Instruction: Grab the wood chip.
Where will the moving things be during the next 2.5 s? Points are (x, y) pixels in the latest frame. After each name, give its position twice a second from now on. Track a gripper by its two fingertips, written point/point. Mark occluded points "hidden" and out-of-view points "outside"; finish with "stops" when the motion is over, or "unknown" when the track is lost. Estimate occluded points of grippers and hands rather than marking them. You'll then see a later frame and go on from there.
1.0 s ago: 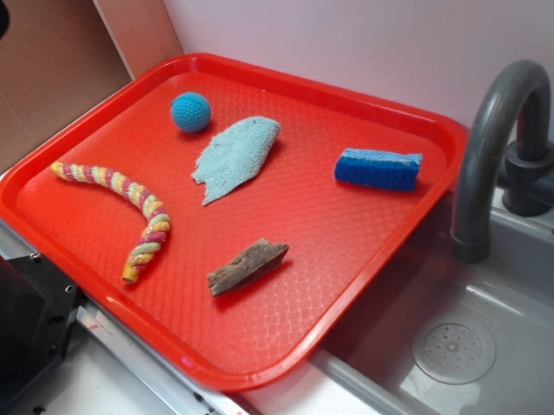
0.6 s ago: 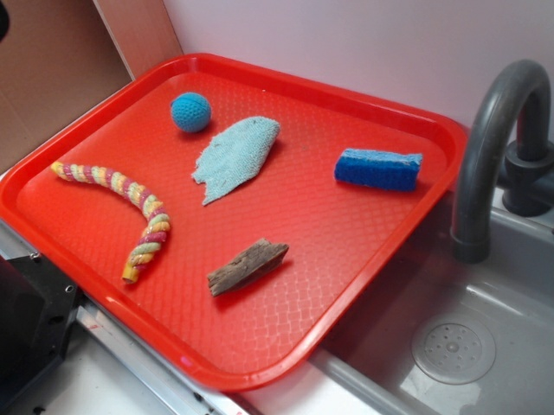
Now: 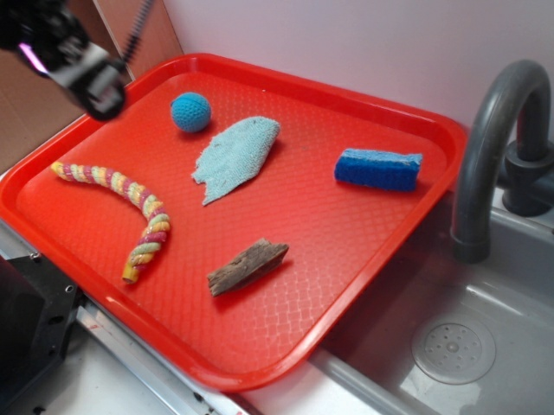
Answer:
brown wood chip: (248, 267) (248, 267) (248, 267) (248, 268) (249, 271) (233, 272)
robot's right gripper: (75, 69)/(117, 98) (191, 157)/(225, 188) (230, 225)/(257, 261) (249, 262)/(275, 308) (261, 268)/(283, 302) (235, 255)/(257, 284)

